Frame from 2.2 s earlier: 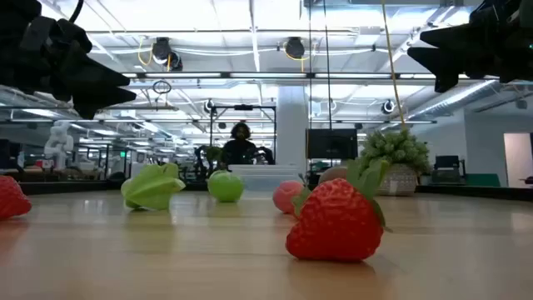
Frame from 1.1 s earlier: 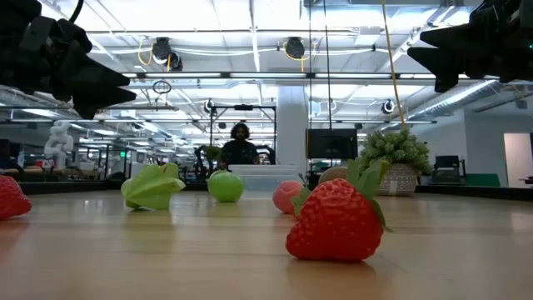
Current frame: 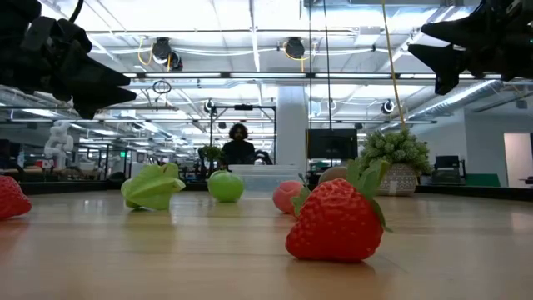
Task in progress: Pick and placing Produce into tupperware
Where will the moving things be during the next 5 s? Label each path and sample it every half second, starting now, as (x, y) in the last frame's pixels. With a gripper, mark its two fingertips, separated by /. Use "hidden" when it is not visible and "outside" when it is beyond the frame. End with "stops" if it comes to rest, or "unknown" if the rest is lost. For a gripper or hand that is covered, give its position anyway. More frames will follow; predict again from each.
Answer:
robot's left gripper: (136, 97)/(130, 83) (139, 82)/(133, 64) outside outside outside (127, 9)/outside (116, 25)/(119, 13) (112, 28)/(114, 14) (112, 28)/(113, 15) (108, 33)/(109, 21) (108, 33)/(110, 22)
robot's right gripper: (418, 39)/(407, 56) (419, 6)/(408, 21) outside outside outside (330, 60)/(336, 64) (326, 59)/(342, 67) (292, 42)/(308, 55) (305, 54)/(325, 65) (325, 106)/(350, 117) (330, 112)/(355, 122)

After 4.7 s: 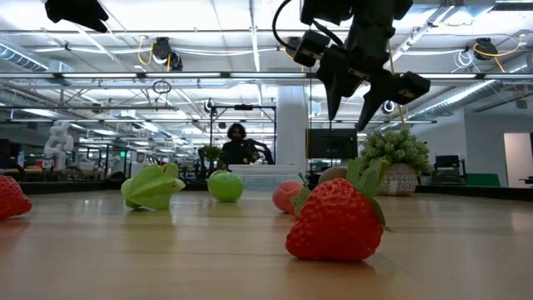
robot's right gripper: (333, 116)/(358, 125) (329, 114)/(352, 123) (343, 124)/(366, 130) (323, 118)/(345, 126) (316, 117)/(338, 125) (312, 123)/(335, 124) (330, 120)/(354, 120) (323, 123)/(348, 124) (322, 123)/(357, 124) (311, 147)/(353, 150) (322, 170)/(365, 171)

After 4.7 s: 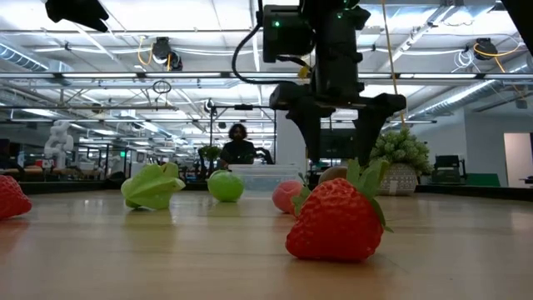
brown kiwi: (336, 183) (336, 183) (336, 183) (336, 183) (336, 183) (320, 162) (274, 116) (248, 101) (260, 116) (263, 130) (264, 142)
robot's right gripper: (322, 161)/(365, 162) (321, 182)/(364, 183) (322, 183)/(362, 185) (324, 183)/(360, 184) (327, 183)/(357, 184) (320, 162)/(350, 166) (244, 93)/(266, 113) (238, 92)/(256, 111) (251, 106)/(269, 122) (254, 125)/(273, 140) (255, 131)/(273, 144)

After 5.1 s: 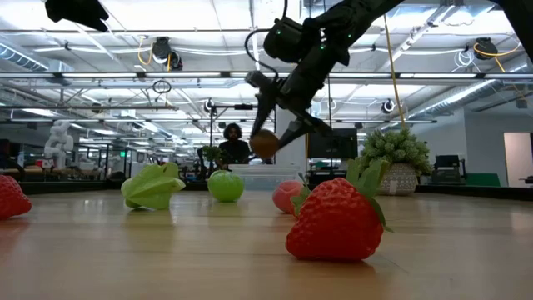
brown kiwi: (264, 144) (262, 147) (259, 151) (258, 154) (259, 154) (255, 139) (262, 117) (266, 132) (262, 157) (266, 165) (265, 165)
robot's left gripper: (109, 32)/(110, 21) (109, 32)/(110, 21) (109, 32)/(110, 21) (109, 33)/(110, 21) (108, 33)/(109, 22) (108, 33)/(109, 22) (111, 35)/(112, 25) (117, 41)/(118, 33) stops
robot's right gripper: (255, 136)/(275, 149) (255, 151)/(274, 163) (256, 152)/(274, 163) (250, 147)/(268, 160) (251, 148)/(269, 160) (246, 141)/(263, 154) (255, 101)/(271, 112) (263, 144)/(279, 149) (251, 153)/(267, 159) (258, 162)/(273, 167) (258, 164)/(272, 168)

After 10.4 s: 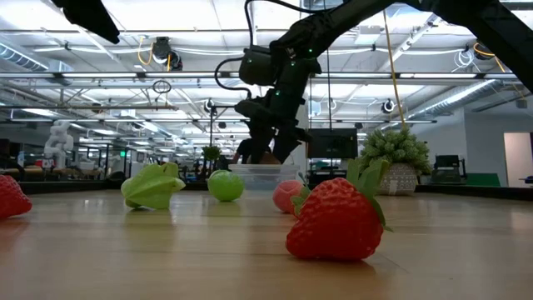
brown kiwi: (265, 165) (265, 180) stops
robot's right gripper: (257, 163)/(272, 168) (255, 163)/(276, 169) (251, 133)/(272, 140) (264, 95)/(288, 109) (308, 95)/(333, 106) (303, 81)/(330, 98) (308, 115)/(335, 129) (330, 152)/(356, 166) (346, 178)/(372, 183) (333, 180)/(361, 186) (335, 187)/(362, 192)

